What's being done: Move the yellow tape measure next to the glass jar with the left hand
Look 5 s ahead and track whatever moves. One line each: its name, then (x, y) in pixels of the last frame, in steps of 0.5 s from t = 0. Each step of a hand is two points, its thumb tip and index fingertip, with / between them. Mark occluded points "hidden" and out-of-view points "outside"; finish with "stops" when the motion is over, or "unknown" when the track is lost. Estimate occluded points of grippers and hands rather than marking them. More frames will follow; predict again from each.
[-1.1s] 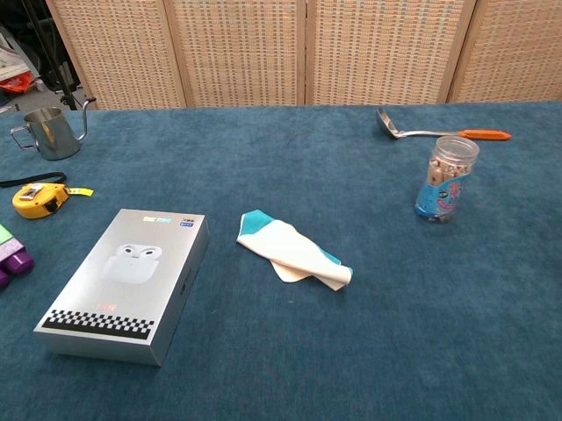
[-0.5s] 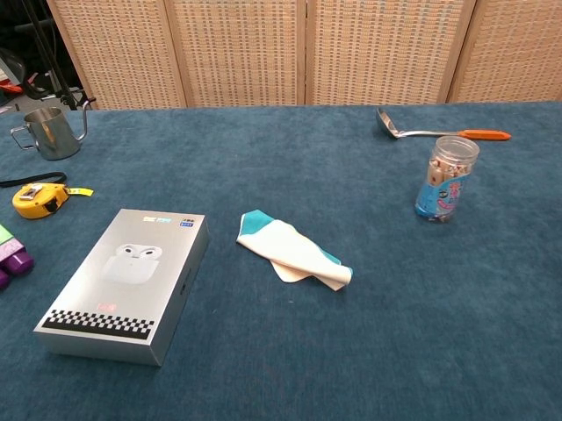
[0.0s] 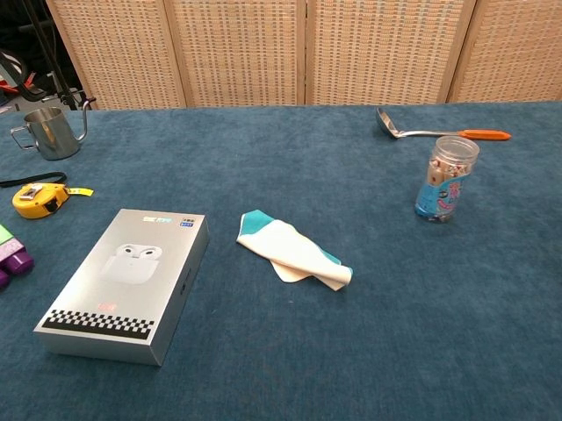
yellow tape measure: (40, 200) (40, 200) (40, 200) (40, 200) (40, 200) (40, 200) (40, 200) (41, 199) (46, 191) (60, 165) (83, 125)
left robot hand: outside outside outside outside outside (1, 210)/(24, 168) (8, 214)/(43, 174) (23, 216)/(53, 182) (35, 207)/(59, 174) (50, 182)/(73, 148) (73, 142)/(97, 106)

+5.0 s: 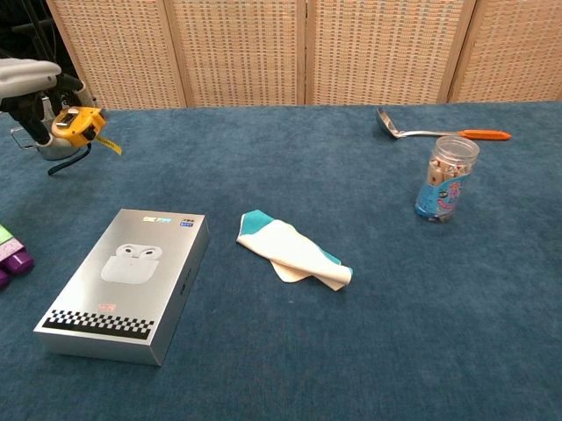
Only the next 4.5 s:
yellow tape measure: (78, 126) (154, 107) (241, 117) (300, 144) (353, 162) (366, 178) (363, 198) (364, 209) stops
left robot hand: (69, 143)/(92, 107) (143, 123)/(164, 88) (230, 133)/(248, 98) (289, 159)/(306, 126) (343, 178)/(358, 143) (356, 193)/(371, 160) (341, 194)/(359, 154) (307, 166)/(330, 112) (174, 112)/(204, 47) (3, 145)/(44, 54)

